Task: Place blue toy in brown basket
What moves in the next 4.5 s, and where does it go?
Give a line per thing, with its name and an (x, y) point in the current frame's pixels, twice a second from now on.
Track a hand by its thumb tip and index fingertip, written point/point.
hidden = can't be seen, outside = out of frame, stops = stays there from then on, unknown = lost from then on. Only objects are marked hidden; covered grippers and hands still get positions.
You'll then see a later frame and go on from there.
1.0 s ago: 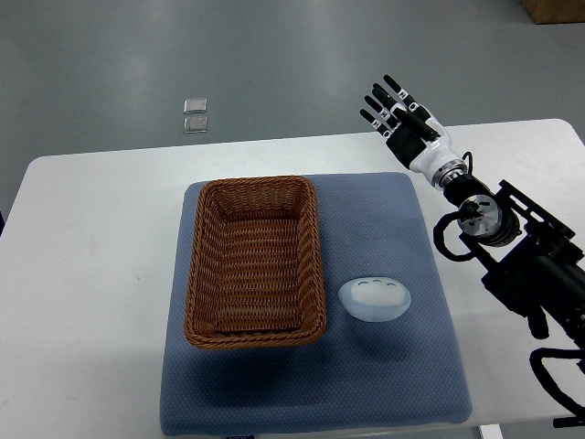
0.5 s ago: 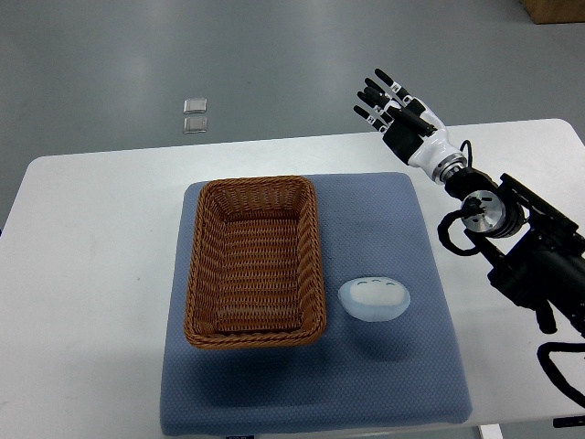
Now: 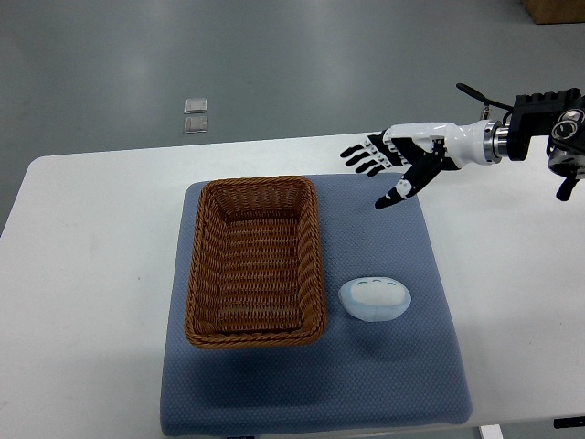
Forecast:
pale blue oval plush toy: (375, 299) (375, 299) (375, 299) (375, 299) (376, 300) (380, 227) (308, 208) (262, 226) (252, 244) (244, 257)
black and white robot hand: (378, 206)/(342, 155) (406, 278)/(354, 234) (403, 310)/(352, 266) (394, 315)/(353, 274) (385, 316)/(356, 279) (385, 233)/(368, 200) (314, 214)/(296, 183) (268, 233)/(248, 199) (263, 258)/(234, 214) (261, 276)/(225, 222)

